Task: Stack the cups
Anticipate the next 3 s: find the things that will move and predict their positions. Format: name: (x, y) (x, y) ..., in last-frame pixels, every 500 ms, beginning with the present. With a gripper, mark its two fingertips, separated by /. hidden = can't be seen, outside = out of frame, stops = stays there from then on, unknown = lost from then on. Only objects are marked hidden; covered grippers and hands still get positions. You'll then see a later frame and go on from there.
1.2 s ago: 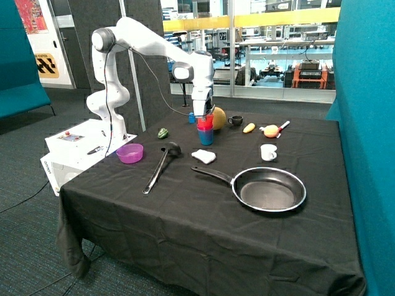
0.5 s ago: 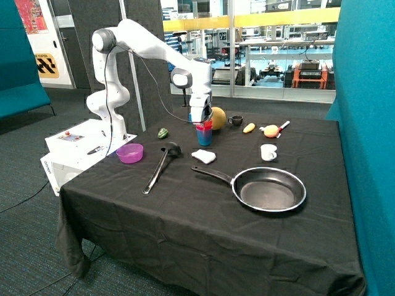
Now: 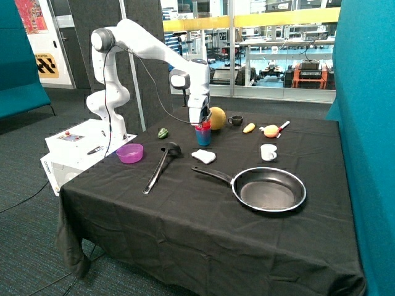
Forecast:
gripper: (201, 127)/(201, 127) (201, 128)/(201, 127) (202, 128)/(202, 127) (202, 129)/(205, 124) (201, 126)/(204, 121) (198, 121)/(201, 117) (195, 116)/(197, 112)

